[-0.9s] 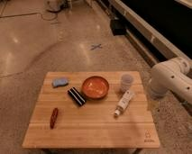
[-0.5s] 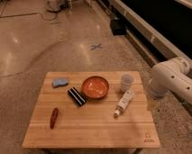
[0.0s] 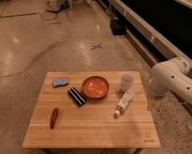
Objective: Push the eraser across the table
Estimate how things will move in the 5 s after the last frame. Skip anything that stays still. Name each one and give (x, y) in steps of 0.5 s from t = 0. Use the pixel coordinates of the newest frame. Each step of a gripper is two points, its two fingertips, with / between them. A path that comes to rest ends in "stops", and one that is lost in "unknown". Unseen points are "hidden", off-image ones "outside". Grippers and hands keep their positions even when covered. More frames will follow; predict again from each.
robot's right gripper: (147, 109)/(142, 91) (147, 109)/(142, 91) (147, 109)/(142, 91) (147, 109)/(142, 91) (128, 103)/(121, 86) (108, 99)/(100, 84) (93, 94)/(84, 82) (84, 92)/(75, 80) (84, 92)/(75, 80) (78, 89)/(68, 78) (71, 86)/(62, 76)

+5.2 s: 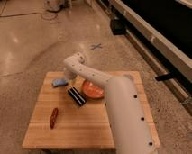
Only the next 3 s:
black eraser with white stripes: (77, 97) (77, 97) (79, 99) (82, 105) (85, 111) (88, 117) (91, 123)
robot's right gripper: (70, 85)/(61, 75) (69, 86)/(60, 76) (72, 89)/(63, 79) (75, 94)/(66, 83) (79, 98)/(70, 88) (82, 104)/(73, 93) (86, 109)/(77, 98)

